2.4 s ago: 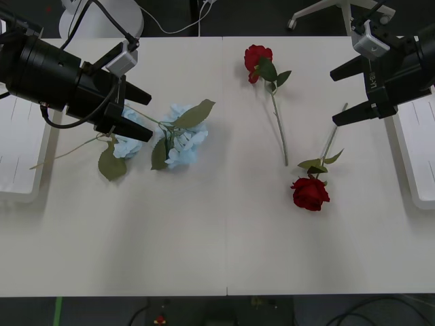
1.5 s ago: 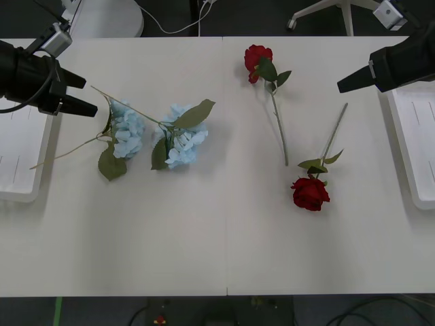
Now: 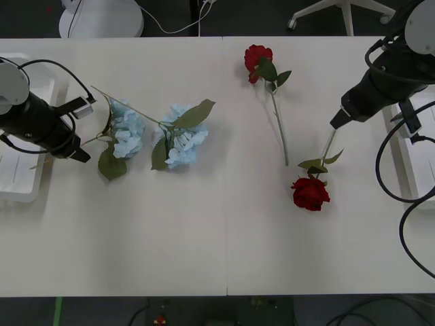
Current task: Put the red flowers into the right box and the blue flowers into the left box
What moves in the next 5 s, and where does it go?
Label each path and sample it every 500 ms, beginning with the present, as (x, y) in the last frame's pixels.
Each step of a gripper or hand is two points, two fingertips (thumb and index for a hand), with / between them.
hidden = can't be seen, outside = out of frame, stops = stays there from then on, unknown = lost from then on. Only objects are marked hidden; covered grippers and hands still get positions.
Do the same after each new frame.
blue hydrangea flower: (114, 141) (113, 139) (108, 115) (65, 60) hidden hidden hidden hidden (5, 132) stops
red rose: (316, 177) (316, 177) (316, 177) (316, 177) (316, 177) (316, 177) (323, 178) (333, 179) (342, 180) (343, 192) (364, 156)
left gripper: (88, 160)/(76, 141) (88, 152)/(81, 143) (84, 130)/(81, 126) (46, 91)/(43, 87) outside outside outside outside (26, 90)/(7, 88) (90, 105)/(73, 98) (100, 96)/(79, 99)
right gripper: (332, 125)/(347, 113) (335, 130)/(349, 119) (331, 137)/(347, 126) (322, 147)/(340, 138) (316, 155)/(336, 147) (313, 159)/(332, 153) (315, 157)/(329, 153) (318, 155)/(327, 152) (321, 152)/(326, 151) (314, 162)/(317, 159) (326, 156)/(327, 151)

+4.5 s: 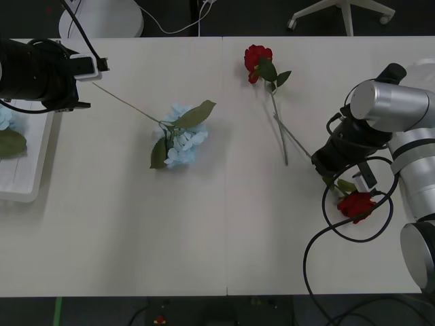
blue hydrangea flower: (175, 132) (175, 132) (175, 132) (175, 132) (175, 132) (175, 132) (175, 132) (172, 132) (169, 131) (166, 87) (64, 45)
red rose: (343, 192) (364, 156) (410, 110) (431, 69) (433, 46) hidden (430, 101) stops
red rose: (266, 79) (260, 81) (256, 84) stops
left gripper: (90, 105)/(73, 98) (100, 96)/(79, 99) (94, 75)/(77, 88) (84, 68)/(73, 98) (89, 70)/(81, 112) (120, 71)/(109, 111) (156, 83)/(136, 116) (153, 89)/(138, 111) (141, 93)/(134, 104) (120, 77)/(118, 82) outside
right gripper: (314, 162)/(317, 159) (326, 156)/(327, 151) (402, 127)/(404, 126) outside outside outside outside outside (338, 95)/(353, 71) (283, 104)/(298, 87) (237, 116)/(265, 109)

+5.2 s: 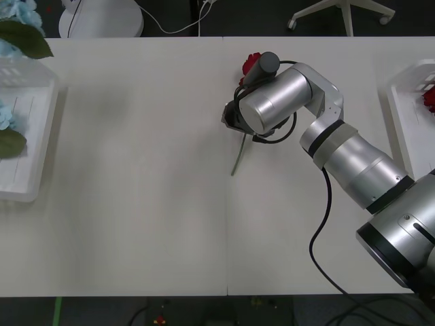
blue hydrangea flower: (14, 31) (10, 59) (6, 86) (2, 114) (2, 114) (2, 114) hidden hidden hidden hidden hidden
red rose: (255, 86) (255, 86) (255, 86) (255, 86) (260, 106) (277, 137) (295, 151) (294, 151) (294, 151) (294, 151) (294, 145)
left gripper: outside outside outside outside outside (52, 73)/(25, 79) (72, 91)/(35, 70) (55, 125)/(27, 81) (67, 139)/(51, 93) (91, 139)/(78, 94) (100, 138)/(93, 100)
right gripper: (223, 121)/(257, 117) (227, 127)/(256, 124) (231, 133)/(254, 130) (235, 139)/(253, 137) (258, 158)/(264, 157) (293, 194)/(300, 192) (313, 210)/(330, 204) (299, 189)/(328, 176) (294, 163)/(322, 151) (282, 166)/(311, 159) (297, 154)/(305, 152)

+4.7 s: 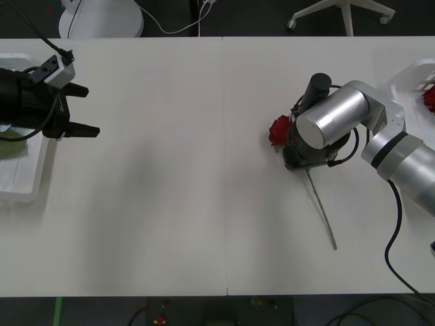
red rose: (294, 151) (294, 141) (341, 90) hidden hidden hidden hidden hidden hidden (421, 109) (421, 109)
left gripper: (99, 132)/(88, 92) (101, 141)/(97, 106) (99, 139)/(95, 104) stops
right gripper: (296, 162)/(307, 159) (298, 149)/(304, 148) (344, 103)/(350, 102) outside outside outside outside outside outside (401, 133)/(415, 95) (383, 169)/(394, 126)

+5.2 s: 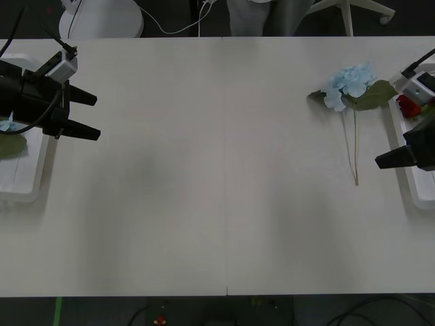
blue hydrangea flower: (354, 96) (354, 96) (354, 96) (354, 96) (354, 96) (353, 97) (350, 98) (339, 101) (308, 58) (254, 20) (190, 10)
blue hydrangea flower: hidden (138, 26) (118, 67) stops
red rose: hidden hidden (190, 5) (151, 48) (82, 177) stops
red rose: hidden hidden hidden (235, 25) (256, 20) (269, 87) (339, 171) (334, 175) stops
left gripper: (99, 136)/(96, 101) (99, 136)/(96, 101) (99, 136)/(96, 101) (97, 132)/(90, 98) (88, 119)/(71, 84) (75, 106)/(54, 99) (71, 101)/(54, 95) (99, 100)/(82, 96) (108, 109)/(87, 104) (108, 119)/(85, 111) (110, 126)/(84, 117)
right gripper: (377, 162)/(404, 137) (340, 126)/(364, 112) (331, 116)/(359, 107) (325, 114)/(356, 107) (325, 120)/(358, 113) (324, 126)/(358, 118) (340, 125)/(351, 122) (339, 125)/(347, 122) (313, 90)/(319, 86) (257, 50)/(262, 46) (188, 33)/(193, 30)
hand on the left: outside (109, 39)/(105, 43) outside (153, 32)/(146, 38) (167, 139)/(153, 155) (265, 54)/(262, 86) (296, 132)/(282, 155) outside outside outside outside
hand on the right: outside outside outside (221, 5)/(215, 13) (235, 1)/(240, 8) (279, 26)/(290, 40) outside outside outside outside outside

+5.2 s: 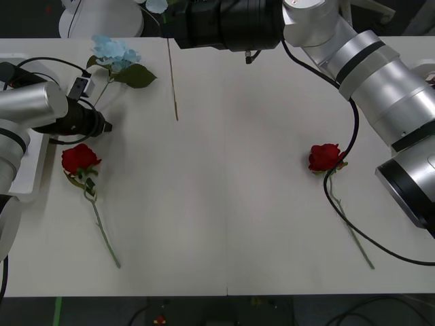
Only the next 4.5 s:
blue hydrangea flower: (165, 10) (151, 12) (151, 11) (150, 11) (150, 11) (148, 11) (144, 13) (140, 14) stops
blue hydrangea flower: (118, 69) (119, 69) (100, 62) (81, 56) (36, 99) (19, 122) stops
left gripper: (111, 128)/(84, 118) (97, 125)/(90, 121) (69, 122)/(63, 118) (41, 119)/(36, 116) outside outside (39, 114)/(23, 107) (77, 109)/(61, 100) (126, 107)/(112, 102) (156, 107)/(144, 106)
right gripper: (161, 31)/(167, 29) (148, 32)/(152, 29) (147, 31)/(152, 29) (146, 31)/(152, 28) (146, 31)/(151, 28) (144, 32)/(149, 29) (140, 35)/(146, 31) (136, 35)/(141, 32) (134, 36)/(139, 33) (133, 37)/(138, 33)

